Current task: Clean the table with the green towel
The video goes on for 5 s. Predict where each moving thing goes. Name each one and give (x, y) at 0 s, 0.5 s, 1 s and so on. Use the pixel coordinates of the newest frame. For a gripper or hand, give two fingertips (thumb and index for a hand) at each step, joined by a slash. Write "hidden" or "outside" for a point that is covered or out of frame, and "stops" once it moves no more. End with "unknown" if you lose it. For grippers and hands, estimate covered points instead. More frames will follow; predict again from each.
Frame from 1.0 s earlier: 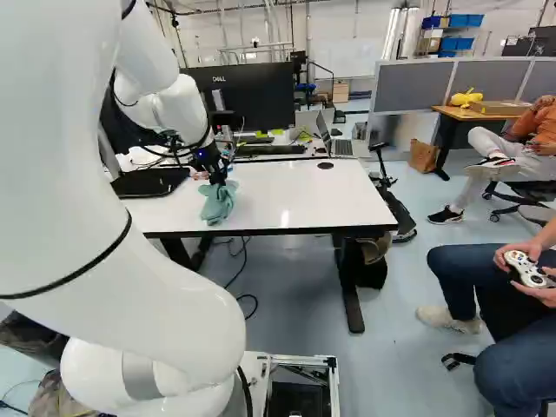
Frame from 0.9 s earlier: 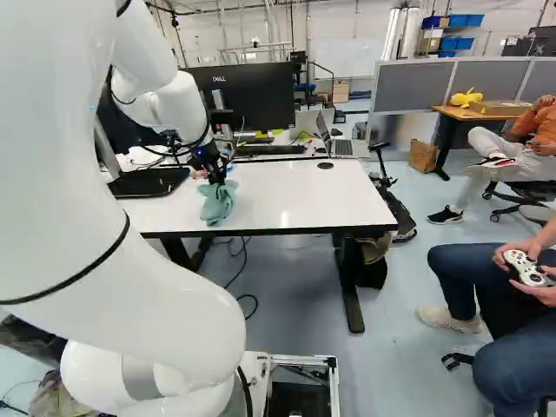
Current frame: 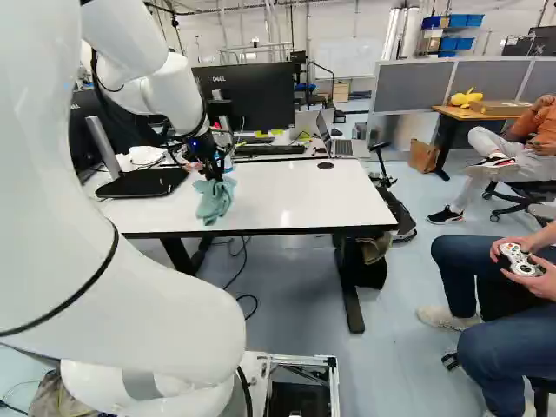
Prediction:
green towel: (215, 199) (228, 197) (242, 194) (259, 189) (275, 184) (290, 181) (305, 178) (316, 176) (322, 176) (325, 200) (325, 200)
white game controller: (519, 259) (515, 252) (513, 247) (512, 242) (511, 239) (510, 240) (510, 241) (510, 241) (512, 239) stops
human hand on the left: (523, 249)/(494, 260) (520, 243)/(494, 253) (518, 238)/(494, 247) (517, 234)/(495, 243) (516, 230)/(496, 240) (516, 231)/(494, 241) (515, 231)/(493, 242) (513, 231)/(493, 240) (509, 228)/(493, 237) stops
human hand on the right: (531, 257)/(501, 271) (527, 249)/(498, 264) (525, 243)/(496, 258) (524, 239)/(495, 253) (524, 236)/(495, 250) (523, 237)/(494, 251) (521, 238)/(494, 253) (520, 239)/(494, 252) (521, 238)/(494, 249) stops
robot's right gripper: (222, 185)/(225, 185) (234, 184)/(237, 184) (250, 181)/(253, 181) (266, 176)/(269, 176) (282, 172)/(284, 172) (297, 169)/(300, 169) (313, 167)/(315, 167) (327, 164)/(330, 164) (328, 163)/(335, 164) (316, 158)/(347, 165) (313, 156)/(349, 164)

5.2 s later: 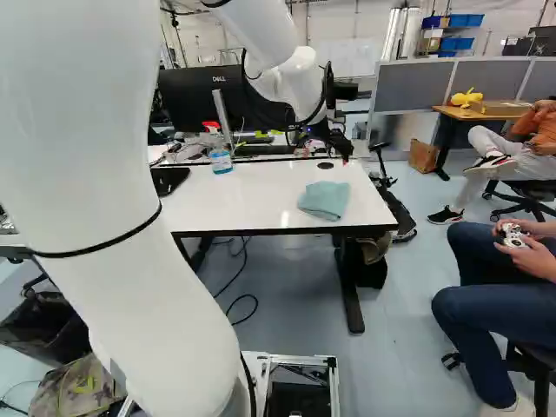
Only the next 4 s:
human hand on the right: (523, 238)/(495, 244) (517, 241)/(494, 247) (511, 244)/(493, 250) (509, 246)/(494, 252) stops
robot's right gripper: (312, 157)/(348, 165) (307, 160)/(342, 167) (297, 164)/(332, 171) (283, 172)/(318, 177) (267, 181)/(302, 184) (253, 189)/(289, 191) (243, 196)/(281, 196) (238, 199)/(276, 199) (237, 200)/(276, 200)

